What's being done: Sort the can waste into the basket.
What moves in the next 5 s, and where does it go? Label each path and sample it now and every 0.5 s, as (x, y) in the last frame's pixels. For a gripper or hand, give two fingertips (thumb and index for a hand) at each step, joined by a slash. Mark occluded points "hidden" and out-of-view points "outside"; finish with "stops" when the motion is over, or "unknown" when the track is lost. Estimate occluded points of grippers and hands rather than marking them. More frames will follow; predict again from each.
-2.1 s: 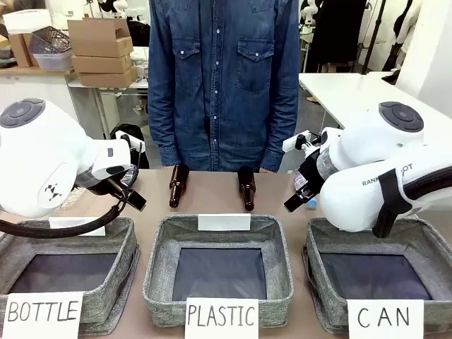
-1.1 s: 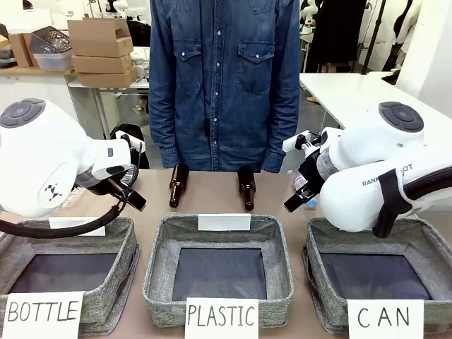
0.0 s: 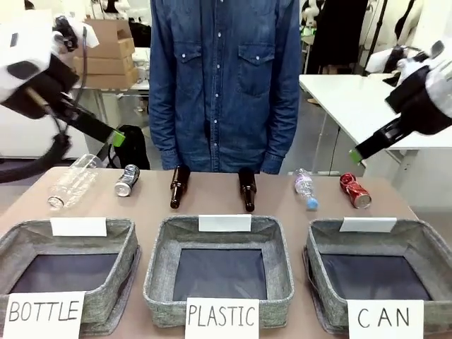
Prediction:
small plastic bottle with blue cap: (304, 187) (304, 187) (304, 187) (304, 187) (304, 187) (301, 185) (295, 182) (244, 56) (231, 51) (226, 190) (227, 270)
hand on the right: outside outside outside outside (273, 142)/(273, 157) (276, 155)/(284, 167) (282, 177)/(304, 184) (249, 57)/(233, 61) (241, 56)/(217, 59) (228, 177)/(217, 194) (232, 194)/(230, 206)
robot's left gripper: (119, 142)/(93, 123) (114, 146)/(90, 127) (58, 125)/(61, 139) outside outside outside (42, 91)/(37, 123) (106, 124)/(82, 141) (73, 107)/(53, 129) (74, 115)/(53, 137) (93, 122)/(69, 140)
robot's right gripper: (380, 139)/(351, 155) (383, 138)/(354, 153) (374, 167)/(366, 153) (429, 164)/(444, 122) (436, 166)/(450, 122) stops

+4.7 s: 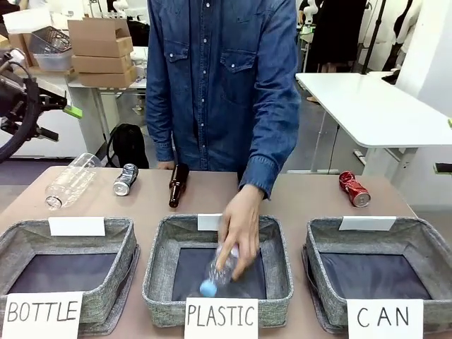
crushed black can: (126, 180) (126, 180) (126, 180) (126, 180) (126, 180) (128, 180) (121, 173) (101, 163) (40, 142) (4, 130) hidden
brown glass bottle: (179, 184) (179, 184) (179, 184) (179, 184) (179, 184) (179, 184) (184, 176) (191, 153) (199, 76) (184, 63) (132, 148)
hand on the left: (174, 176)/(168, 186) (173, 180)/(167, 190) (167, 180)/(161, 191) (163, 179)/(157, 190) (166, 178)/(160, 189) (185, 156)/(181, 163) (195, 154)/(183, 164) (199, 144)/(183, 157) (194, 77)/(196, 84) (175, 67)/(182, 73) (136, 142)/(129, 156)
hand on the right: (220, 244)/(218, 269) (241, 161)/(237, 164) (249, 154)/(251, 159) (248, 176)/(253, 187) (247, 180)/(251, 190) (254, 182)/(258, 192) outside outside outside outside outside
robot's left gripper: (81, 117)/(60, 138) (108, 134)/(82, 147) (117, 161)/(89, 167) (135, 178)/(108, 182) (142, 188)/(116, 189) (133, 188)/(127, 189) (132, 186)/(129, 186) (117, 170)/(106, 171) (10, 148)/(2, 148) (21, 149)/(13, 149) outside

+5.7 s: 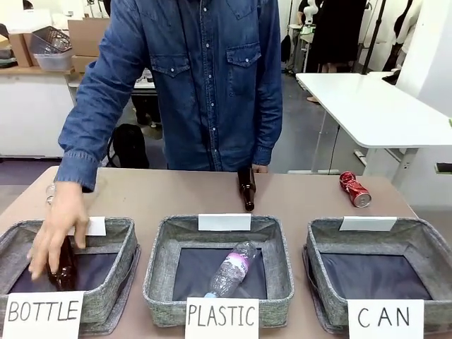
crushed black can: hidden hidden (69, 130) (149, 168) (189, 196) (202, 199) (311, 214) (364, 236) (364, 259) (363, 282) (364, 281)
brown glass bottle: (247, 187) (247, 187) (247, 187) (247, 187) (247, 187) (247, 187) (242, 184) (235, 152) (228, 100) (220, 48) (200, 29)
hand on the left: (82, 246)/(54, 273) (170, 159)/(167, 172) (169, 167)/(166, 178) outside outside outside outside outside outside (200, 50)/(198, 73) (194, 31)/(199, 48)
hand on the right: (252, 174)/(256, 186) outside (243, 179)/(248, 190) outside outside (238, 142)/(237, 152) (233, 164)/(244, 174) (231, 145)/(238, 154) (232, 97)/(222, 102) (232, 48)/(206, 50) (245, 119)/(236, 126)
robot's left gripper: outside outside outside/(0, 131) (137, 183)/(143, 174) (188, 221)/(190, 211) (193, 218)/(195, 208) (326, 232)/(320, 219) (374, 251)/(368, 239) (382, 253)/(370, 230) (381, 253)/(369, 229) (382, 251)/(368, 223)
robot's right gripper: (436, 167)/(450, 123) (436, 166)/(450, 123) outside outside outside stops

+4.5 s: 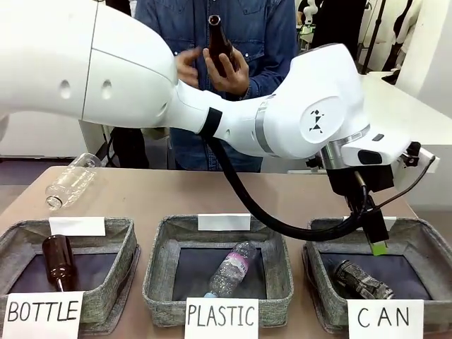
brown glass bottle: (220, 48) (200, 29) (169, 48) (98, 217) (96, 266) (93, 266) (90, 267) (88, 268) stops
large clear plastic bottle: (73, 182) (73, 182) (73, 182) (73, 182) (73, 182) (73, 182) (73, 182) (73, 182) (73, 182) (73, 182) (86, 177)
hand on the left: (200, 50)/(198, 73) (194, 31)/(199, 48) (177, 49)/(181, 62) (116, 213)/(86, 229) (129, 232)/(107, 248) (168, 160)/(163, 170) (170, 171)/(165, 182) (169, 178)/(163, 189) (169, 177)/(164, 189) (93, 144)/(73, 145) (111, 168)/(75, 172)
hand on the right: (232, 48)/(206, 50) (245, 119)/(236, 126) (255, 175)/(259, 186) (254, 172)/(258, 183) (252, 172)/(256, 182) (248, 178)/(253, 188) (245, 175)/(249, 186) (246, 177)/(250, 188) (248, 180)/(253, 191) (258, 182)/(263, 193) (261, 180)/(266, 191)
robot's left gripper: (381, 253)/(369, 229) (382, 251)/(368, 223) (376, 241)/(364, 212) (374, 246)/(363, 216) (338, 238)/(331, 212) (323, 234)/(316, 208) (252, 194)/(245, 177) (105, 148)/(105, 163) (57, 123)/(58, 159) (53, 102)/(59, 143) (51, 102)/(55, 143)
robot's right gripper: outside outside outside outside outside outside outside outside outside (442, 165)/outside (442, 166)/outside

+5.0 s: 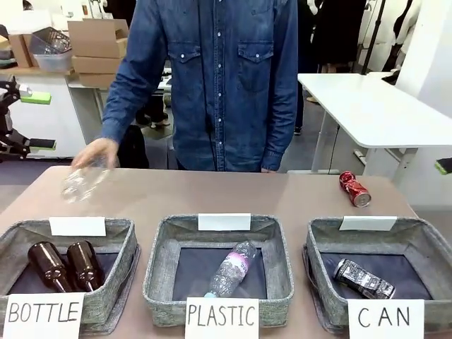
large clear plastic bottle: (86, 177) (143, 96) (201, 16) (191, 200) (218, 259) (214, 258) stops
hand on the left: (111, 168)/(75, 172) (145, 101)/(136, 105) (180, 35)/(198, 39) (191, 170)/(175, 184) (208, 235)/(204, 251) (203, 203)/(191, 213) (184, 139)/(177, 145) (168, 178)/(162, 188) (170, 179)/(164, 189) (175, 179)/(170, 189) (181, 180)/(175, 190)
hand on the right: (261, 180)/(266, 191) (260, 179)/(264, 190) (258, 179)/(263, 189) (260, 175)/(264, 186) (259, 172)/(263, 182) (258, 174)/(262, 184) (252, 177)/(256, 188) (245, 175)/(249, 186) (246, 177)/(250, 188) (253, 179)/(257, 190) (258, 182)/(262, 192)
robot's right gripper: (442, 166)/outside (442, 166)/outside (435, 166)/(451, 122) (427, 167)/(396, 146) (426, 168)/(395, 146) (386, 161)/(356, 148) (365, 184)/(337, 176) (371, 192)/(342, 189) (368, 197)/(339, 194) (356, 196)/(348, 195) (353, 195)/(352, 195)

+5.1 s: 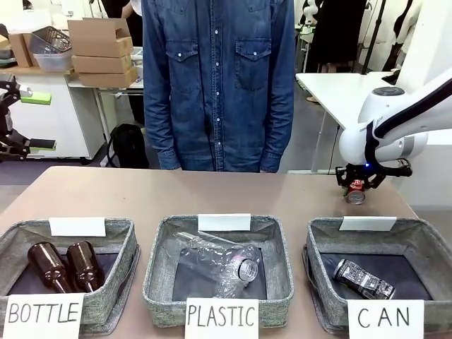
crushed red can: (356, 187) (356, 187) (383, 173) (412, 200) (412, 219) (399, 256) (397, 272) (399, 277) stops
robot's right gripper: (355, 195)/(350, 194) (360, 195)/(346, 193) (382, 171)/(367, 171) (424, 218)/(421, 228) (418, 212)/(428, 228) (419, 211)/(432, 230) (417, 202)/(438, 233) (399, 204)/(416, 224) (351, 162)/(358, 139) (341, 137)/(341, 95) (335, 141)/(335, 99)

